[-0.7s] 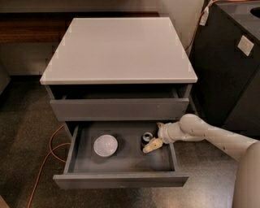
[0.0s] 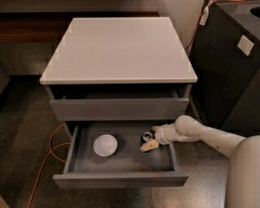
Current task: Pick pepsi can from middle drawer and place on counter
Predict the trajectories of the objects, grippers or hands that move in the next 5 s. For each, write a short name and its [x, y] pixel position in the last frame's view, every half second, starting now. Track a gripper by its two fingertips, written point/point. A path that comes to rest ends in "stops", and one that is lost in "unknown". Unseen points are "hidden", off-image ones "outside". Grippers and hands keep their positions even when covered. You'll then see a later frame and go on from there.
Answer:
blue pepsi can: [147, 142] [142, 143] [138, 143] [133, 143] [128, 141] [123, 138] [122, 136] [122, 134] [123, 127] [124, 119] [124, 108]
robot gripper: [141, 149]/[152, 128] [137, 149]/[144, 131] [133, 149]/[137, 134] [129, 149]/[130, 135] [124, 148]/[125, 133] [120, 147]/[120, 131] [118, 145]/[119, 129] [119, 143]/[119, 127] [118, 134]/[119, 118] [118, 126]/[120, 109] [119, 116]/[121, 97]

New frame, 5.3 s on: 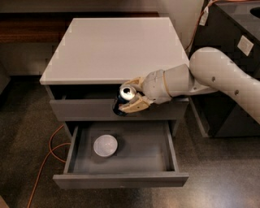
blue pepsi can: [124, 100] [126, 88] [130, 76] [128, 66] [124, 59] [122, 55] [123, 56] [133, 66] [136, 69] stops
robot gripper: [120, 108]/[121, 89] [122, 97]/[123, 76] [126, 85]/[126, 65] [123, 74]/[124, 55] [121, 65]/[122, 47] [119, 60]/[122, 43] [121, 61]/[123, 44] [131, 72]/[132, 55] [134, 75]/[135, 58] stops

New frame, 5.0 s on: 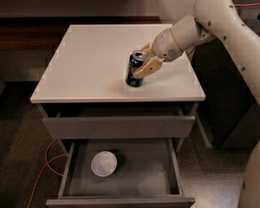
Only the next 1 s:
blue pepsi can: [136, 69] [130, 61] [123, 54]
robot gripper: [134, 75]/[135, 58] [128, 67]/[128, 50] [121, 60]/[121, 42]

